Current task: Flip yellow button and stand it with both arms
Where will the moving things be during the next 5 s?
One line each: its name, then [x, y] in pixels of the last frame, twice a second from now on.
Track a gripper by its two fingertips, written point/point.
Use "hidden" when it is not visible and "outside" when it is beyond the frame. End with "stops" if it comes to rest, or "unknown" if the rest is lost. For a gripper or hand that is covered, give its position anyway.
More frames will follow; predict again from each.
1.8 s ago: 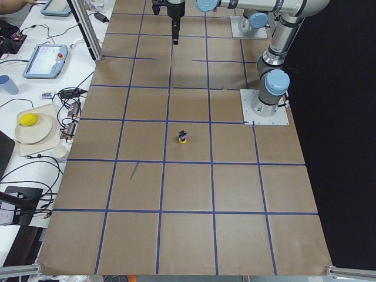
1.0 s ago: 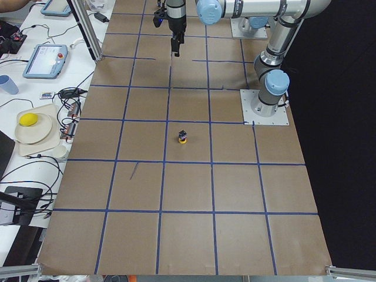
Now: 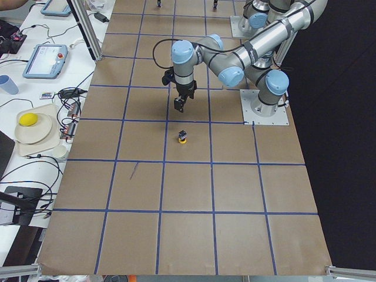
yellow push button with black body: [183, 137] [183, 137] [183, 137] [183, 137] [183, 137] hidden hidden [180, 9] hidden hidden hidden
robot's left gripper: [182, 113]/[191, 100] [177, 135]/[189, 124] [177, 140]/[189, 130] [177, 141]/[189, 132] [179, 137]/[185, 133] [177, 110]/[182, 105] [176, 61]/[180, 55] [180, 21]/[182, 13] [185, 1]/outside outside outside

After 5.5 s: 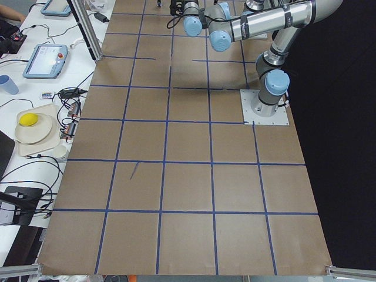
robot's left gripper: outside outside outside outside outside outside outside outside outside outside [183, 15]/outside

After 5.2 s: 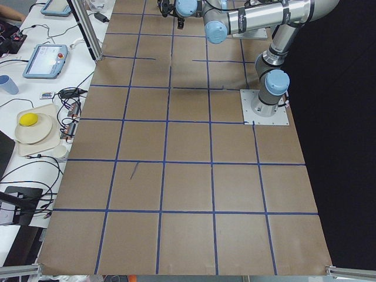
robot's left gripper: [179, 24]/[181, 5] [168, 42]/[170, 27] [168, 48]/[171, 37] [167, 44]/[170, 34] [166, 42]/[169, 32] stops

